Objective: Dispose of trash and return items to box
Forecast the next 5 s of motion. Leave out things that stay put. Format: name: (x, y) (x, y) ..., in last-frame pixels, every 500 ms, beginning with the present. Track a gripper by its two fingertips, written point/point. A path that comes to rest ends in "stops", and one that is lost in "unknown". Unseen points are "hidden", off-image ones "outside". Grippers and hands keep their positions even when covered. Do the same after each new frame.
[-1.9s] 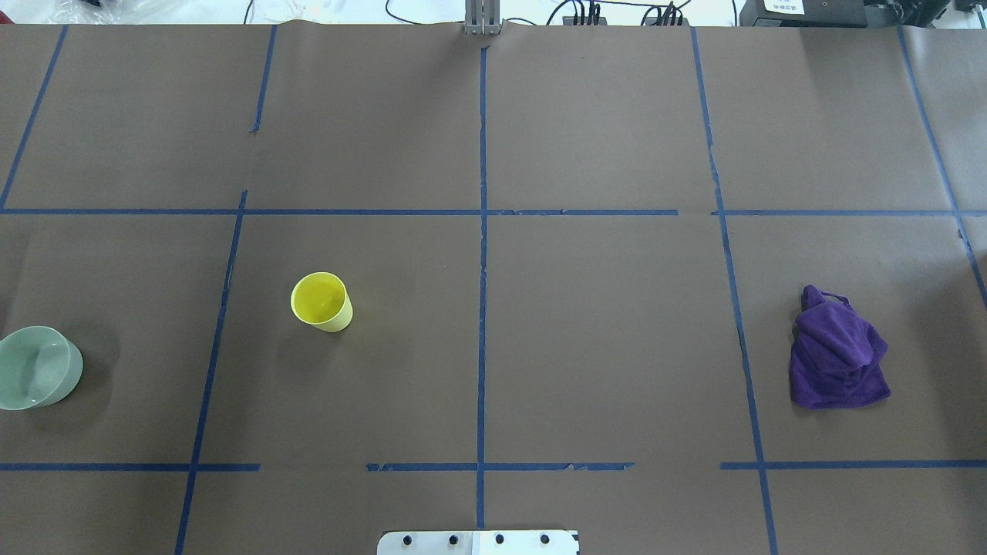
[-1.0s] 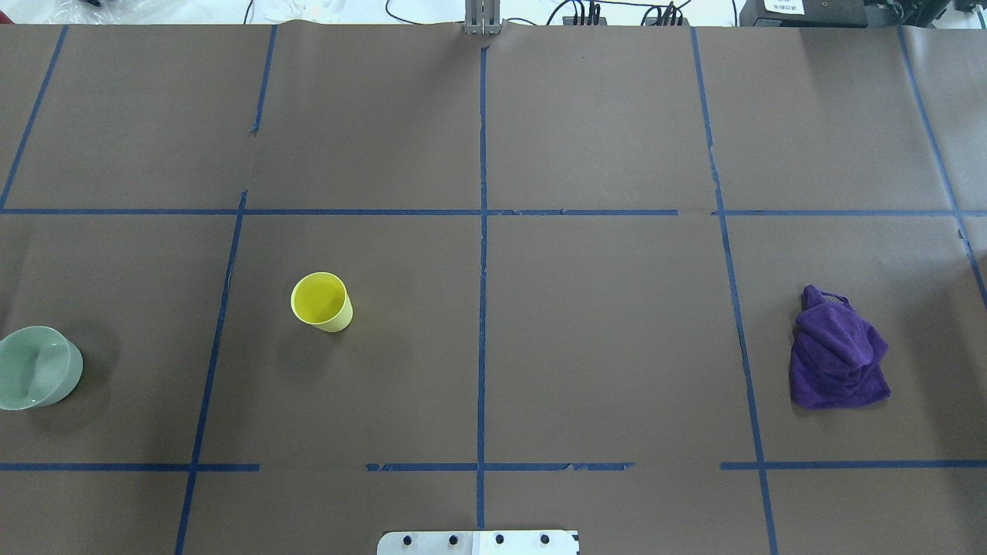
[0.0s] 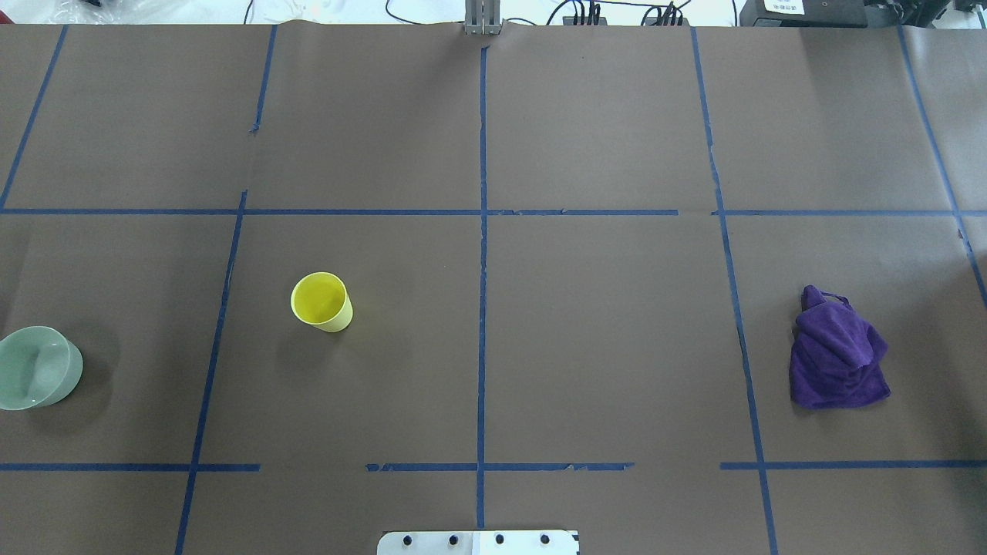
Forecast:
purple cloth: (837, 353) (837, 353) (837, 353) (858, 353) (897, 331) (925, 311) hidden hidden hidden hidden hidden
yellow cup: (321, 302) (321, 302) (321, 302) (321, 302) (321, 302) (321, 302) (321, 302) (321, 302) (321, 302) (321, 302) (239, 260)
left gripper: outside outside outside outside outside outside outside (295, 196)/(288, 183) (304, 230)/(298, 217) (318, 284)/(312, 271) (232, 255)/(226, 243)
right gripper: outside (839, 308)/(853, 322) (811, 342)/(820, 358) (849, 367)/(856, 379) outside outside outside outside outside outside outside

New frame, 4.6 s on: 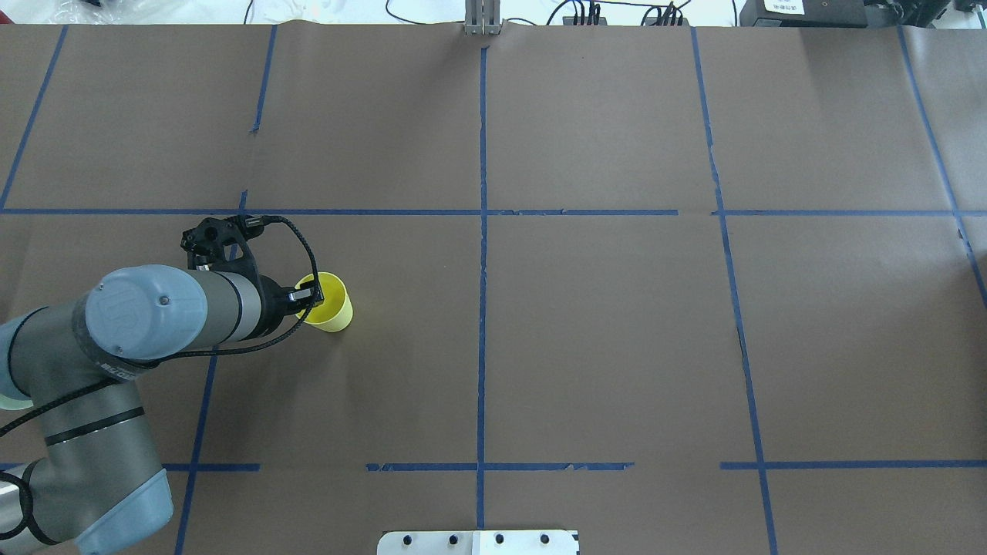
yellow cup: (321, 302) (209, 244) (97, 187) (5, 168) hidden hidden hidden hidden hidden hidden hidden
left gripper: (322, 299)/(316, 285) (199, 239)/(192, 227) (75, 179)/(69, 168) outside outside outside outside outside outside outside outside

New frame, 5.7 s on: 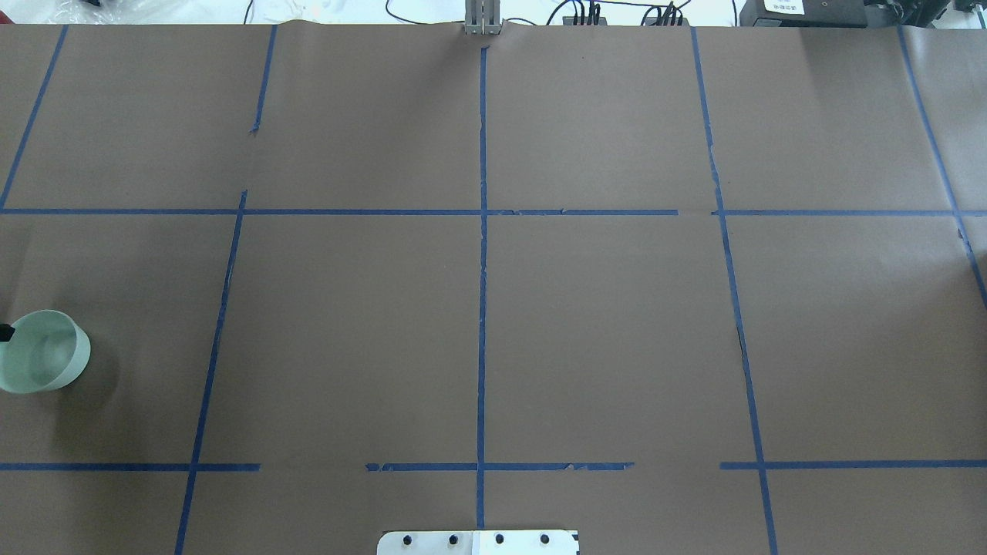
pale green bowl: (42, 351) (44, 361) (9, 333) hidden hidden hidden hidden hidden hidden hidden hidden

